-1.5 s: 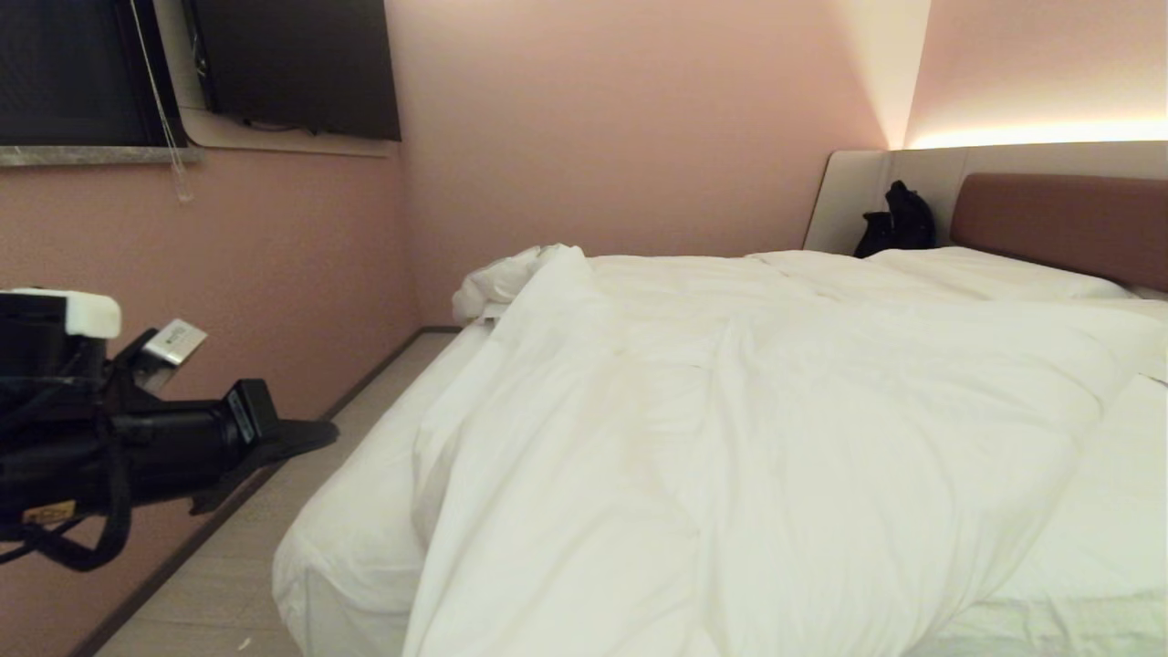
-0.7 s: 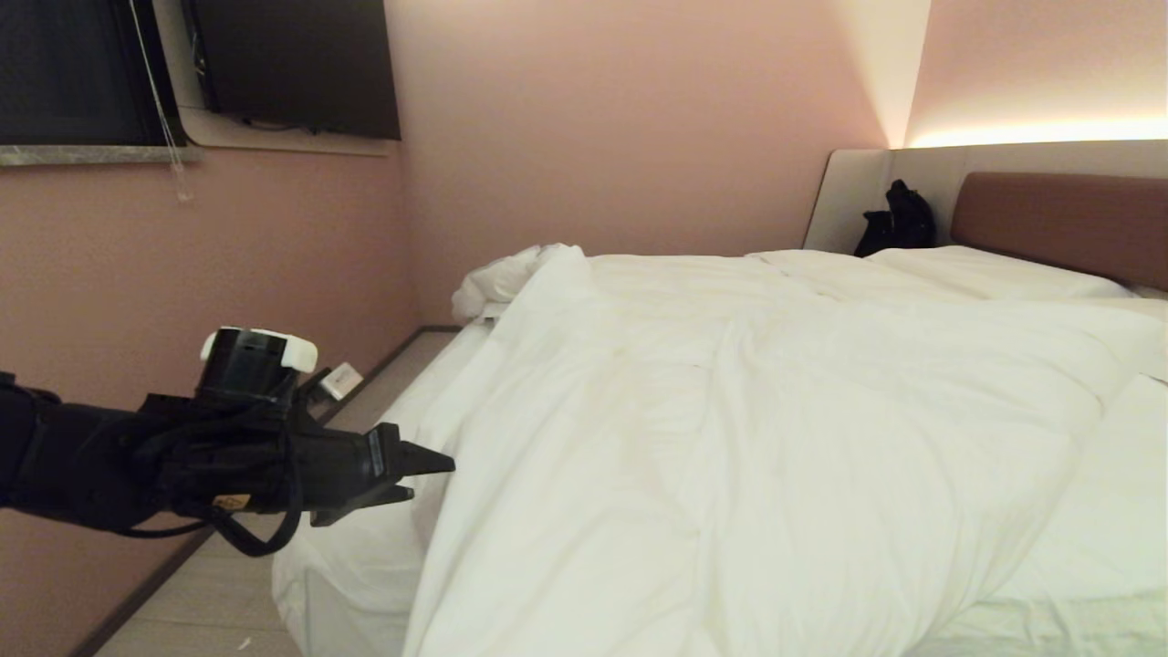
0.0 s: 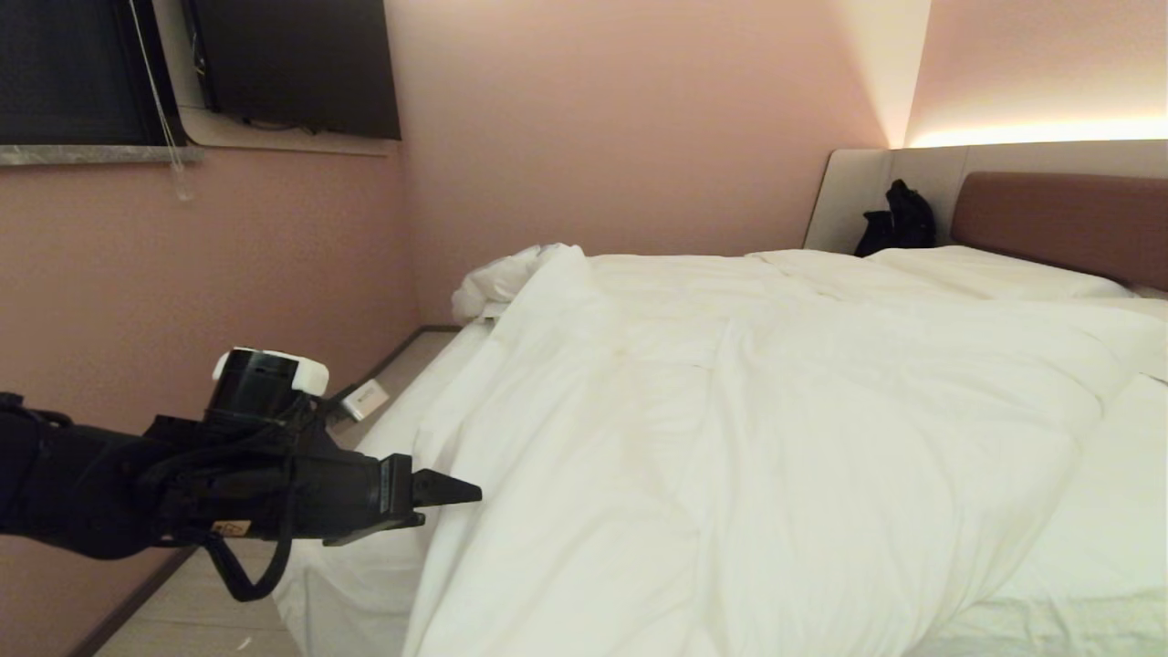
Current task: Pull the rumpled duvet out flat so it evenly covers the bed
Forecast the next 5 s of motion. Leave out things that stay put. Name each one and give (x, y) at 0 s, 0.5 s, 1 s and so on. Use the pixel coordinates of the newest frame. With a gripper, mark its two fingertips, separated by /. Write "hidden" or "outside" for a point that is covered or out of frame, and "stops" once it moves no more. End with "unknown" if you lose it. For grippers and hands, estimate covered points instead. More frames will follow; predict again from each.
white duvet: (748, 447) (750, 447) (751, 447) (752, 447) (753, 447) (749, 448) (731, 451) (691, 457) (647, 462) (596, 469) (585, 469)
robot's left gripper: (424, 514)/(481, 491) (450, 510)/(509, 491) (475, 527)/(537, 515) (480, 540)/(545, 529) (504, 553)/(551, 548) (519, 561)/(521, 561) (488, 558)/(489, 557) (347, 517)/(349, 516) (240, 496)/(243, 495) (60, 552)/(64, 550) outside

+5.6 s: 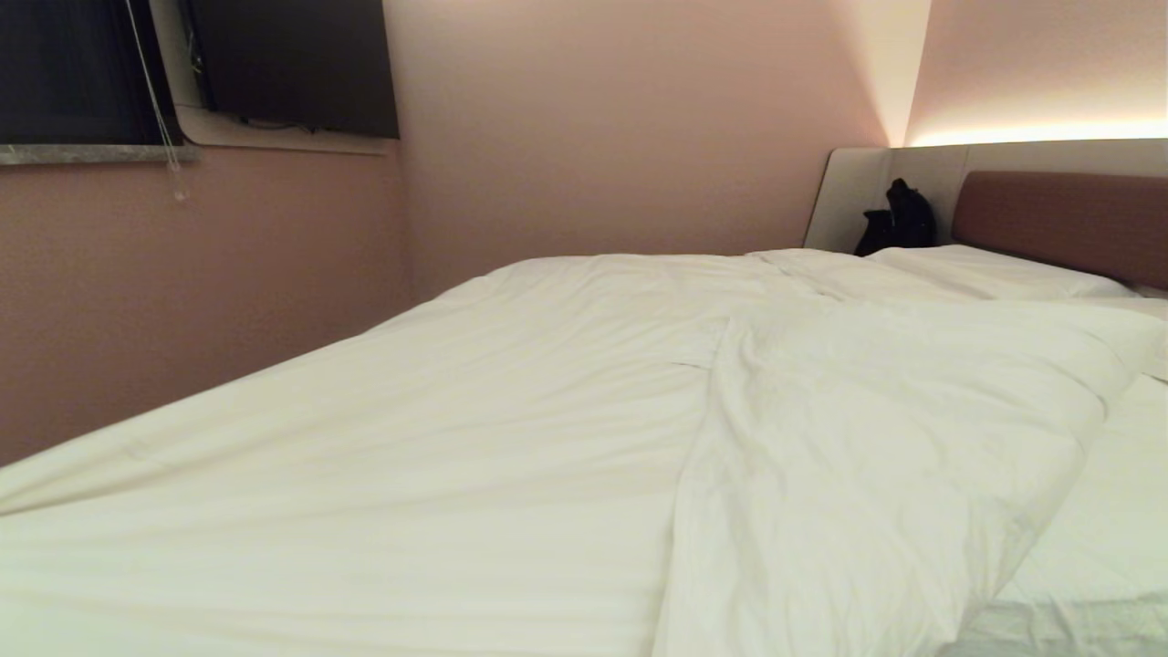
white duvet: (566, 467) (587, 468) (626, 460) (641, 456) stops
robot's left gripper: outside outside outside outside outside/(130, 451) outside/(79, 461) outside outside outside outside outside

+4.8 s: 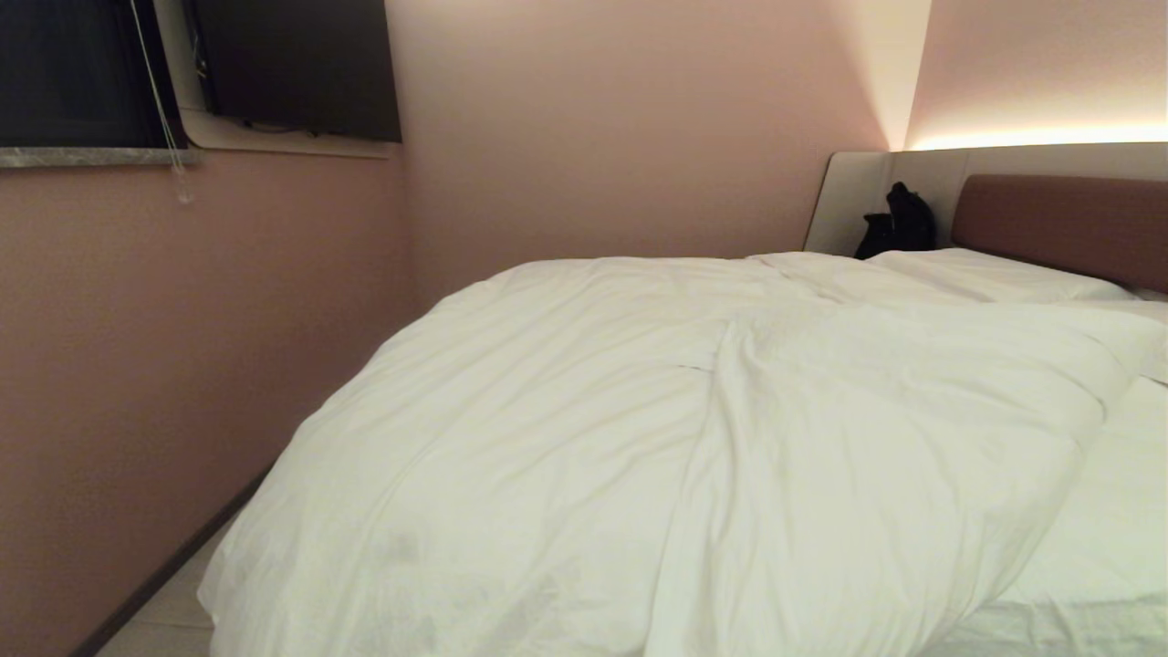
white duvet: (642, 456) (642, 456) (642, 456) (641, 455) (630, 448) (619, 443) (587, 443) (532, 441) (479, 440) (427, 440) (376, 439)

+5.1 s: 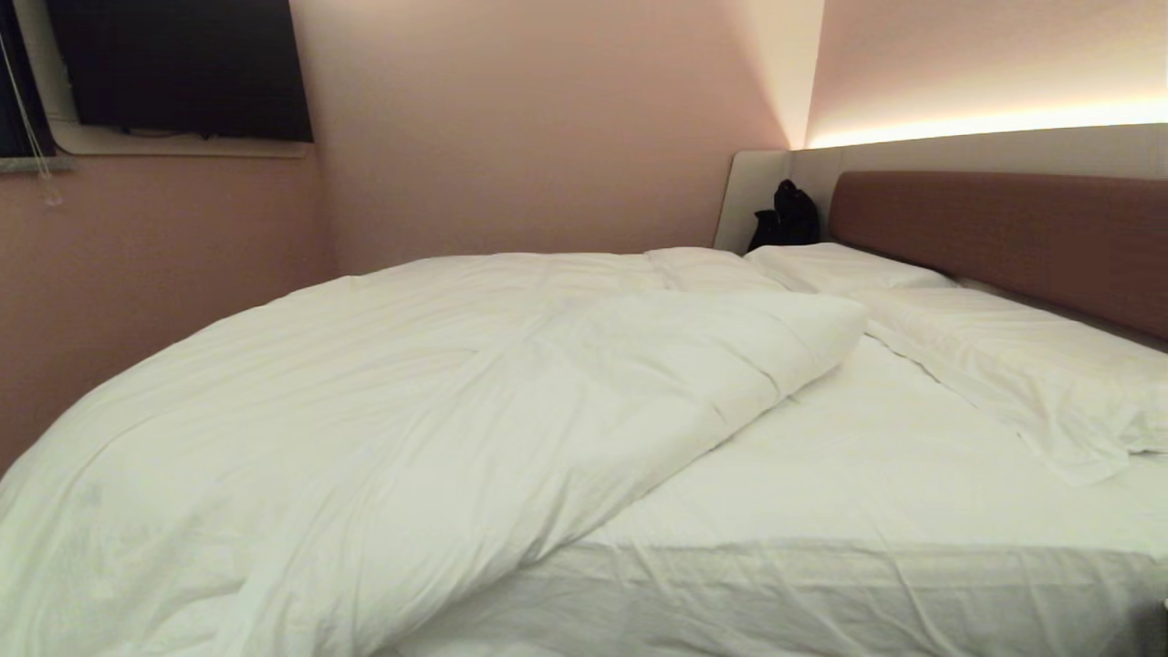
white duvet: (363, 438) (335, 434) (319, 431) stops
robot's left gripper: outside outside outside outside outside outside (13, 578)/(17, 578) (249, 410)/(252, 409) (335, 398)/(337, 398) (352, 422)/(354, 422) (347, 420)/(379, 420)

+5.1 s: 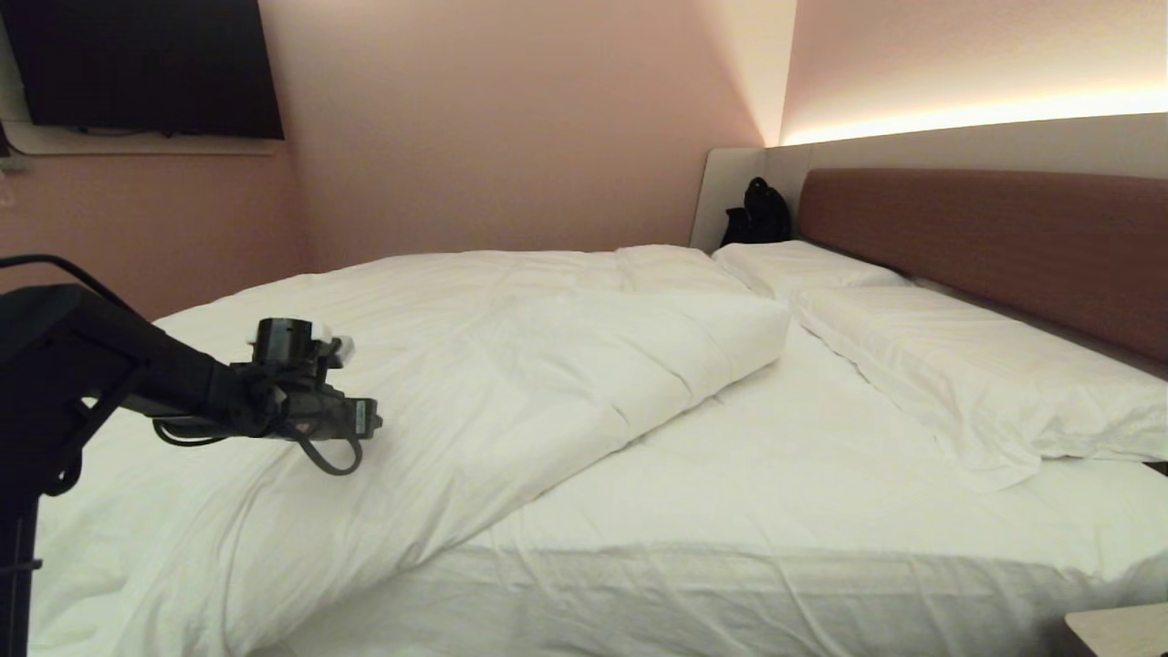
white duvet: (319, 431) (319, 431) (319, 431) (319, 431) (319, 431) (324, 432) (338, 438) (356, 450) (364, 456) stops
robot's left gripper: (347, 419)/(383, 419) (343, 421)/(397, 426) (357, 439)/(413, 448) (369, 461)/(409, 467) (392, 465)/(394, 466) (430, 457)/(432, 457) (470, 528)/(471, 528) outside outside (467, 599)/(469, 600) (450, 381)/(463, 379)

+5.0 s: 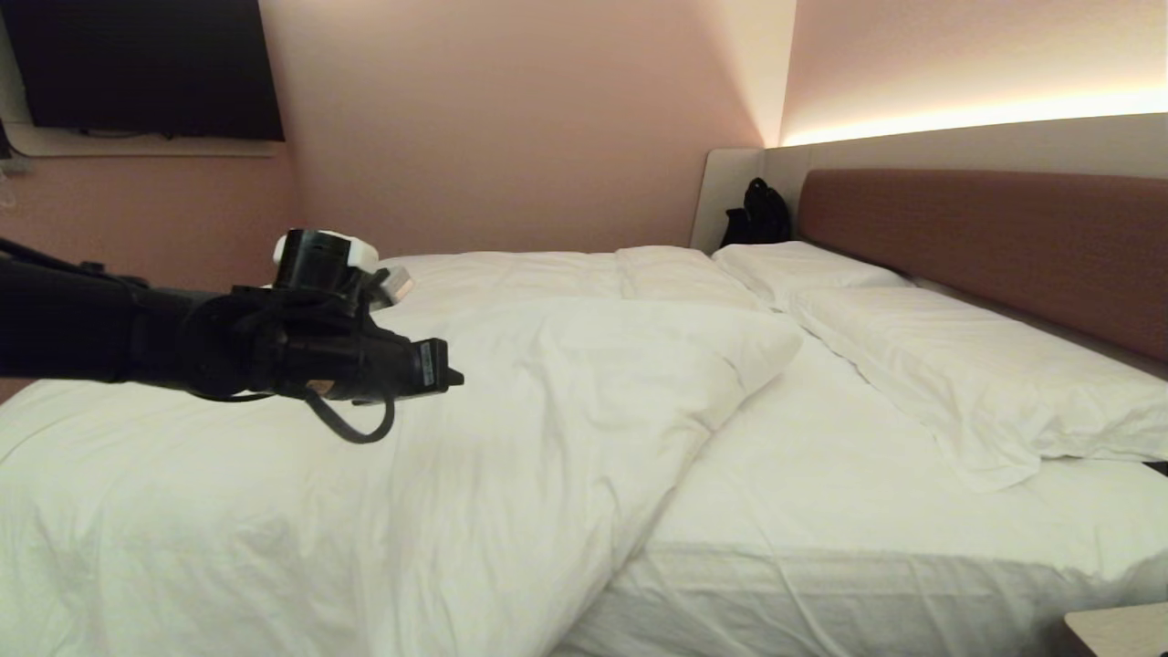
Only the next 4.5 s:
white duvet: (365, 456) (365, 456) (365, 456) (365, 456) (365, 456) (365, 456) (369, 456) (380, 460) (394, 462) (403, 467)
robot's left gripper: (450, 381)/(463, 379) (431, 391)/(473, 381) (420, 422)/(475, 416) (441, 445)/(500, 442) (446, 457)/(506, 453) (458, 461)/(494, 458) (485, 464)/(488, 464) (521, 486)/(525, 486) (582, 576)/(587, 577) outside

